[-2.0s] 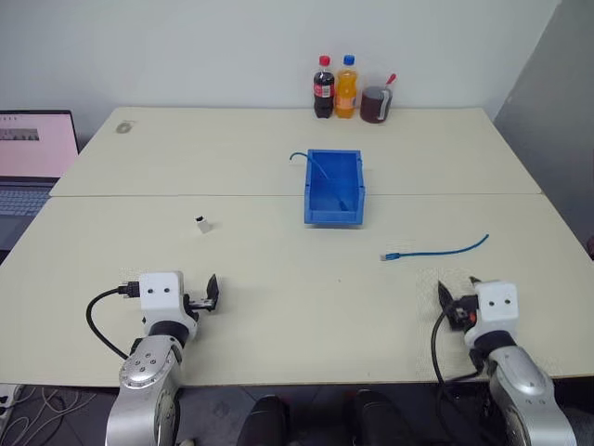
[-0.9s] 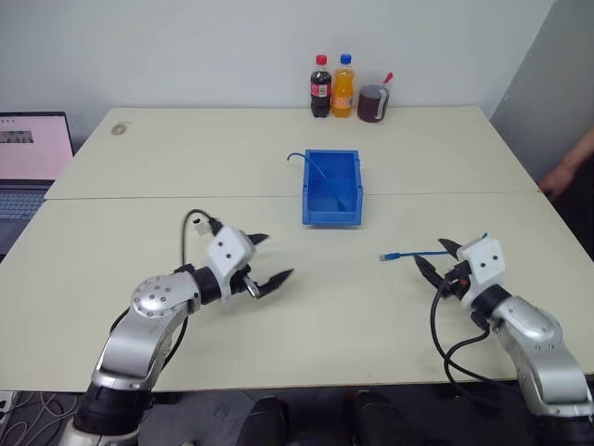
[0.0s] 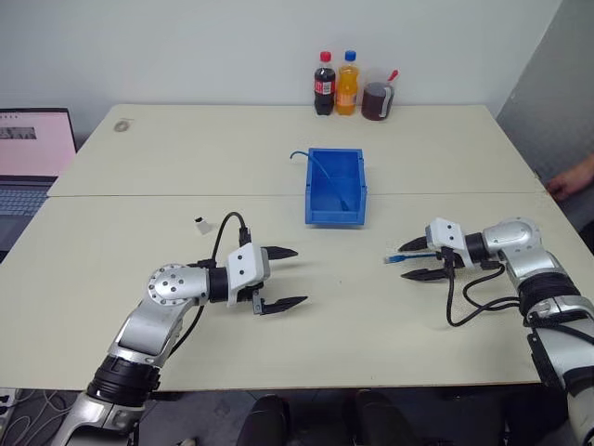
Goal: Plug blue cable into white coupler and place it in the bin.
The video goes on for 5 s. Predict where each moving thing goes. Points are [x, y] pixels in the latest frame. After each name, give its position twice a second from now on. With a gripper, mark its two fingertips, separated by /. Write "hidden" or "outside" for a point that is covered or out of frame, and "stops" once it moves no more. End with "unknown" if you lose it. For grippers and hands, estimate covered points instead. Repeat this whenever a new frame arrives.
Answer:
blue ethernet cable: [439, 253] [440, 253] [435, 252] [346, 257] [322, 270] [318, 272] [324, 269] [323, 270] [314, 274] stops
white coupler: [202, 225] [205, 225] [200, 227] [183, 232] [196, 226] [190, 228] [198, 225] [198, 226] [189, 228] stops
left gripper: [299, 254]/[308, 297] [303, 249]/[313, 293] [303, 252]/[313, 295] [229, 301]/[252, 342] [200, 319]/[235, 354] [247, 268]/[264, 307] [270, 272]/[278, 302] [285, 274]/[289, 285] [273, 282]/[276, 293] [257, 275]/[266, 311] [258, 286]/[262, 303]
right gripper: [400, 276]/[397, 250] [419, 266]/[417, 247] [414, 257]/[415, 254] [327, 262]/[329, 257] [303, 287]/[302, 267] [340, 302]/[343, 260] [353, 282]/[368, 249] [355, 280]/[372, 248] [354, 283]/[371, 249] [351, 284]/[368, 251] [350, 284]/[367, 250]

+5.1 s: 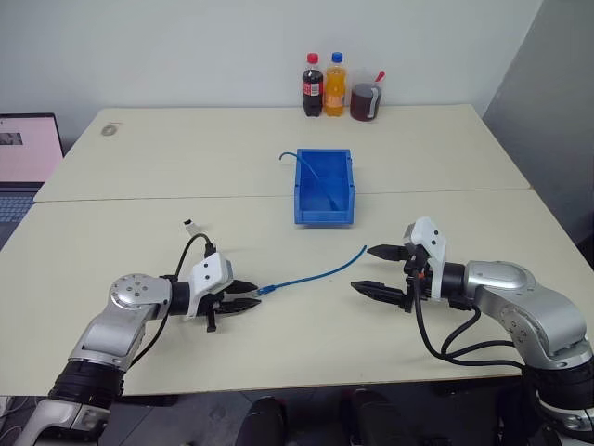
blue ethernet cable: [315, 275] [315, 274] [315, 272] [315, 271] [315, 271] [317, 272] [316, 264] [314, 257] [313, 267] [313, 277] [316, 275]
left gripper: [258, 288]/[262, 301] [256, 285]/[261, 301] [257, 278]/[264, 304] [259, 269]/[267, 306] [266, 276]/[272, 303] [278, 280]/[281, 287] [283, 278]/[285, 282] [288, 276]/[291, 278] [278, 279]/[285, 299] [268, 282]/[279, 321] [267, 289]/[274, 311]
right gripper: [350, 283]/[367, 250] [350, 283]/[367, 250] [350, 282]/[367, 249] [350, 283]/[366, 251] [348, 283]/[364, 251] [346, 283]/[363, 252] [342, 284]/[360, 255] stops

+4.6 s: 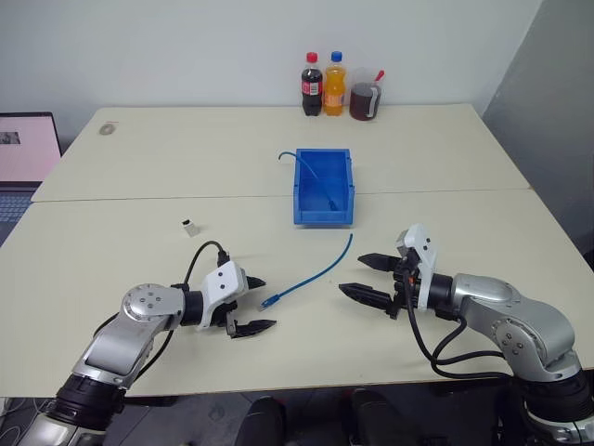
blue ethernet cable: [312, 277] [316, 275] [319, 273] [326, 246] [342, 206] [346, 205] [347, 206] [354, 199] [369, 179] [374, 173] [379, 170]
left gripper: [266, 283]/[277, 321] [268, 290]/[273, 309] [268, 295]/[271, 301] [278, 282]/[281, 285] [298, 263]/[301, 261] [306, 265]/[309, 263] [307, 268]/[310, 266] [272, 264]/[286, 267] [186, 249]/[223, 263] [167, 235]/[214, 234] [168, 232]/[219, 225]
right gripper: [338, 285]/[356, 258] [340, 285]/[359, 258] [342, 286]/[361, 260] [340, 277]/[352, 263] [325, 249]/[330, 255] [311, 239]/[316, 247] [310, 248]/[315, 253] [316, 245]/[320, 249] [330, 224]/[334, 227] [335, 219]/[338, 222] [340, 217]/[343, 221]

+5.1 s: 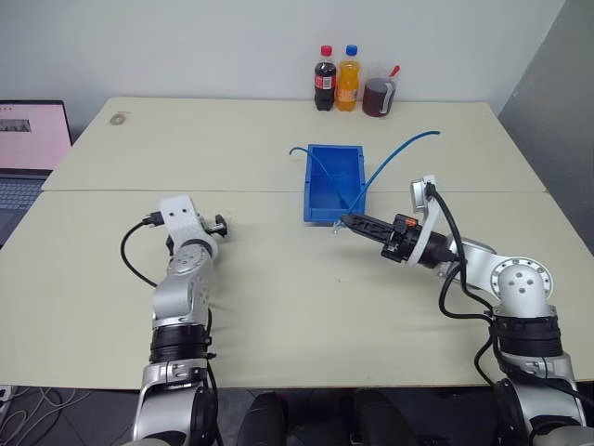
blue ethernet cable: [380, 170] [384, 171] [369, 181] [348, 194] [328, 206] [327, 213] [315, 217] [293, 215] [308, 220] [323, 177] [337, 135]
white coupler: [200, 222] hidden hidden hidden [309, 290] [309, 291] [307, 291] [306, 291] [307, 292] [308, 260] [309, 228]
left gripper: [174, 232]/[224, 226] [191, 227]/[211, 223] [226, 241]/[239, 244] [267, 261]/[276, 270] [307, 281]/[313, 295] [308, 282]/[312, 296] [307, 283]/[311, 296] [305, 283]/[309, 296] [306, 284]/[310, 297] [294, 260]/[306, 281] [282, 236]/[301, 265]
right gripper: [341, 217]/[343, 221] [344, 218]/[347, 222] [332, 235]/[335, 236] [317, 257]/[319, 253] [302, 278]/[303, 270] [304, 280]/[306, 273] [305, 283]/[307, 274] [302, 283]/[304, 273] [303, 286]/[306, 276] [306, 251]/[309, 243] [309, 215]/[312, 210]

